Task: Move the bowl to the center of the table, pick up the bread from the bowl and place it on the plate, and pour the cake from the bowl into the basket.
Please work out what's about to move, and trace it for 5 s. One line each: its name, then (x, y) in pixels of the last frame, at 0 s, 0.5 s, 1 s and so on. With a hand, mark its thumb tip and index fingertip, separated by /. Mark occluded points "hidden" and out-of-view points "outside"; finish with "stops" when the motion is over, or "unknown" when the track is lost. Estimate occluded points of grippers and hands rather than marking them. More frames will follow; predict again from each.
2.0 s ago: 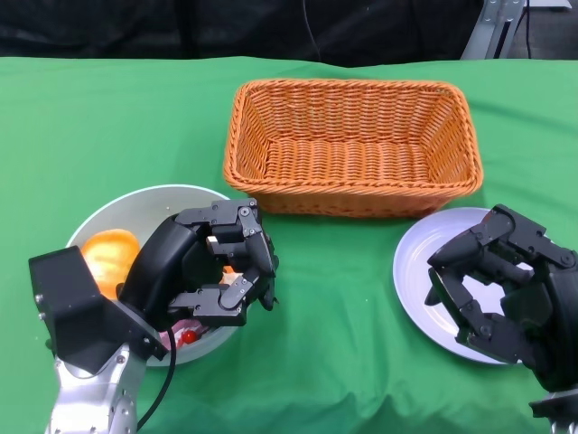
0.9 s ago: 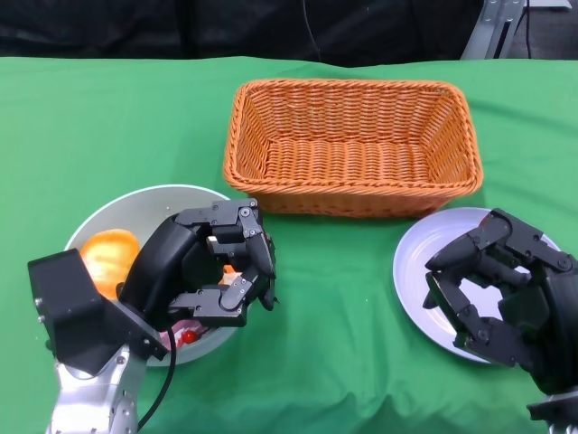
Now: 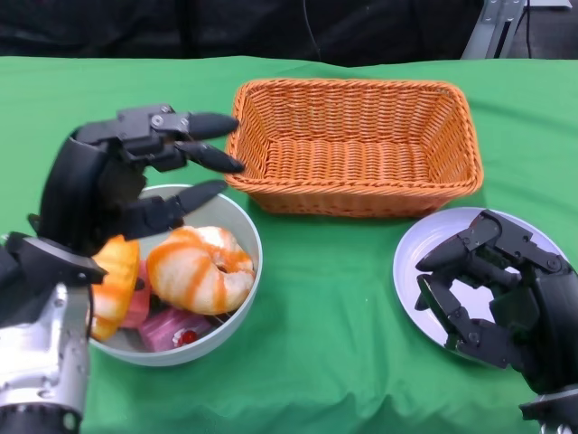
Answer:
pale green bowl: (159, 276) (159, 276) (159, 276) (159, 276) (159, 276) (159, 276) (159, 276) (159, 276) (161, 275) (167, 274) (183, 276)
golden ring-shaped bread: (107, 283) (107, 283) (107, 283) (107, 283) (107, 283) (110, 281) (114, 279) (118, 277) (122, 279) (127, 278) (143, 277)
striped croissant with white dusting: (200, 270) (200, 270) (200, 270) (200, 270) (200, 270) (200, 270) (200, 270) (203, 270) (205, 272) (211, 274) (226, 277)
purple cake slice with cherry: (173, 330) (173, 330) (173, 330) (173, 330) (173, 330) (173, 330) (173, 330) (175, 329) (176, 329) (180, 330) (192, 332)
salmon pink cake slice: (133, 295) (133, 295) (133, 295) (133, 295) (133, 295) (133, 295) (134, 296) (137, 295) (139, 296) (143, 295) (159, 295)
chocolate cake slice: (214, 305) (214, 305) (214, 305) (214, 305) (214, 305) (214, 305) (214, 305) (216, 305) (217, 305) (222, 307) (236, 312)
left robot hand: (225, 184)/(238, 124) (168, 183)/(159, 122) (119, 187)/(94, 125) (107, 206)/(88, 149) (97, 218)/(82, 166) (97, 223)/(83, 178) (103, 226)/(90, 192) (106, 228)/(93, 199) (112, 230)/(104, 204) (121, 227)/(115, 201) (139, 226)/(134, 201)
right robot hand: (420, 277)/(416, 267) (419, 279)/(416, 268) (418, 281)/(415, 270) (418, 281)/(415, 270) (418, 281)/(415, 270) (417, 282)/(414, 271) (416, 284)/(412, 273) stops

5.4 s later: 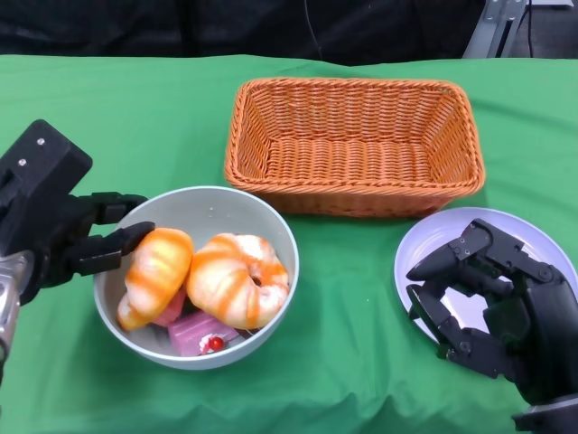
pale green bowl: (196, 278) (219, 282) (242, 286) (251, 290) (268, 296) (286, 301) (306, 306) stops
golden ring-shaped bread: (156, 277) (180, 276) (202, 276) (212, 278) (230, 279) (248, 280) (270, 277) (269, 278) (260, 284) stops
striped croissant with white dusting: (238, 280) (259, 288) (280, 296) (289, 300) (305, 307) (322, 314) (342, 322) stops
purple cake slice with cherry: (202, 335) (220, 338) (236, 341) (245, 345) (258, 350) (273, 354) (288, 357) stops
salmon pink cake slice: (172, 295) (192, 296) (212, 298) (221, 300) (237, 302) (254, 304) (273, 304) stops
chocolate cake slice: (247, 316) (267, 324) (286, 333) (294, 339) (310, 346) (325, 354) (340, 360) stops
left robot hand: (154, 225)/(149, 201) (180, 225)/(173, 203) (206, 225)/(196, 206) (215, 227)/(203, 210) (232, 228)/(220, 213) (250, 228)/(237, 215) (272, 220)/(261, 209) (270, 221)/(255, 204) (235, 207)/(220, 176) (195, 190)/(196, 145) (163, 203)/(173, 178)
right robot hand: (409, 287)/(406, 276) (408, 287)/(405, 276) (407, 288)/(403, 277) (403, 289)/(399, 278) (402, 291)/(397, 280) (400, 293)/(395, 282) (397, 294)/(393, 284) (397, 294)/(394, 284) (396, 299)/(392, 288) (400, 302)/(396, 290) (412, 306)/(409, 295)

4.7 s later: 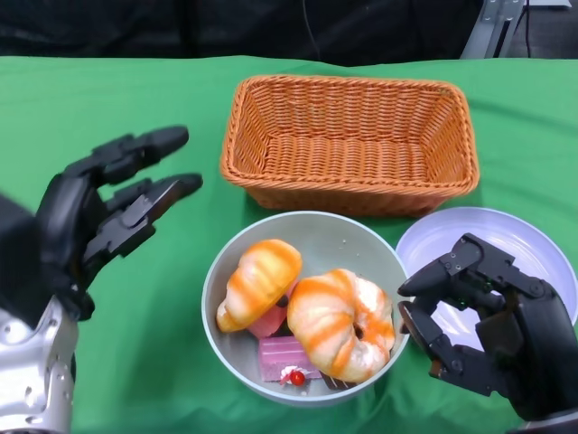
golden ring-shaped bread: (260, 284) (260, 284) (260, 284) (260, 284) (260, 284) (260, 284) (260, 284) (257, 282) (251, 286) (250, 291) (258, 278)
striped croissant with white dusting: (342, 325) (342, 325) (342, 325) (342, 325) (342, 325) (342, 325) (340, 324) (334, 319) (328, 317) (328, 321) (333, 321)
left robot hand: (179, 184)/(187, 133) (161, 214)/(172, 198) (176, 238)/(187, 225) (183, 252)/(192, 242) (175, 253)/(182, 246) (181, 253)/(184, 248) (177, 249)/(180, 246) (167, 240)/(170, 239) (155, 239)/(160, 235) (150, 240)/(156, 233) (151, 241)/(157, 234)
right robot hand: (402, 303)/(398, 291) (419, 309)/(417, 297) (426, 316)/(420, 298) (377, 316)/(352, 269) (314, 329)/(265, 239) (294, 315)/(247, 237) (284, 306)/(247, 239) (275, 299)/(243, 234) (266, 305)/(229, 239) (262, 311)/(225, 249) (271, 300)/(235, 241)

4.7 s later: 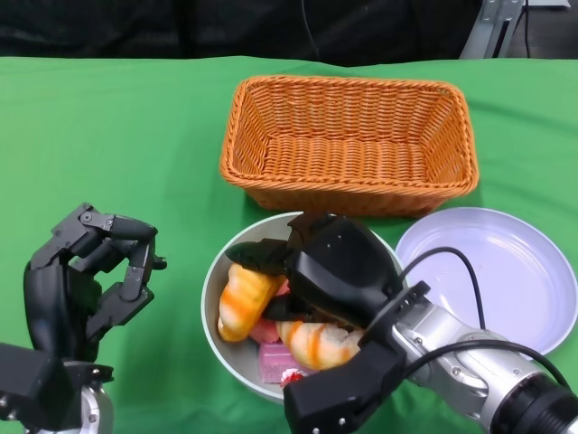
golden ring-shaped bread: (251, 292) (262, 269) (274, 247) (346, 223) (455, 215) (504, 244) (517, 266) (514, 275) (507, 278) (497, 275) (475, 259)
striped croissant with white dusting: (329, 323) (336, 320) (343, 316) stops
left robot hand: (149, 240)/(156, 232) (152, 241)/(158, 235) (154, 243)/(159, 237) (151, 242)/(155, 236) (143, 240)/(147, 234) (142, 240)/(145, 234) (141, 239)/(144, 233) (142, 240)/(145, 233) (143, 242)/(147, 236) stops
right robot hand: (263, 311)/(227, 252) (276, 292)/(241, 234) (289, 274)/(256, 215) (359, 254)/(342, 186) (465, 247)/(467, 173) (513, 270)/(523, 205) (526, 285)/(536, 229) (523, 286)/(533, 238) (515, 283)/(528, 238) (507, 288)/(521, 227) (491, 297)/(519, 207)

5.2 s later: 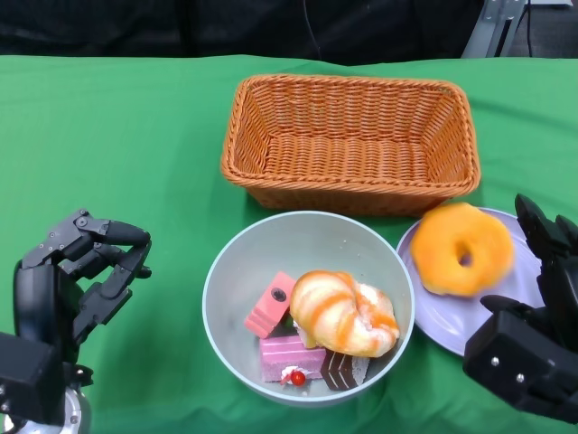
golden ring-shaped bread: (461, 250) (466, 252) (470, 254) stops
striped croissant with white dusting: (343, 313) (343, 313) (343, 313) (343, 313) (342, 316) (340, 316) (337, 312) (333, 308) (371, 279) (409, 249) (446, 220)
left robot hand: (144, 245)/(150, 238) (147, 248)/(153, 240) (150, 251)/(156, 243) (152, 253)/(159, 245) (155, 251)/(164, 242) (156, 252)/(167, 242) (152, 257)/(167, 246) (149, 261)/(167, 250) (149, 262)/(166, 251) stops
right robot hand: (481, 300)/(518, 196) (431, 316)/(445, 214) (380, 332)/(373, 232) (338, 348)/(313, 248) (328, 362)/(304, 259) (320, 367)/(297, 267) (316, 358)/(291, 269) (312, 349)/(284, 271) (347, 317)/(328, 238) (382, 285)/(372, 205) (417, 253)/(416, 172)

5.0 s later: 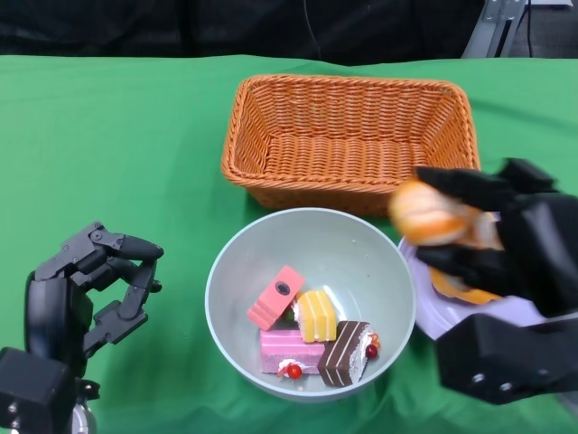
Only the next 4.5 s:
golden ring-shaped bread: (473, 256) (473, 256) (473, 256) (473, 254) (471, 251) (452, 255) (443, 259) stops
striped croissant with white dusting: (446, 220) (488, 233) (529, 247) (520, 246) (515, 248) (490, 243) (474, 241) (493, 254) (490, 261) (490, 262)
lavender plate: (487, 285) (487, 285) (487, 285) (487, 285) (485, 285) (473, 284) stops
right robot hand: (417, 253)/(416, 172) (456, 259)/(464, 185) (495, 266)/(512, 199) (488, 261)/(502, 198) (480, 262)/(496, 200) (454, 280)/(469, 193) (433, 288)/(448, 199) (434, 291)/(454, 193) (452, 271)/(484, 192) (474, 250)/(517, 196)

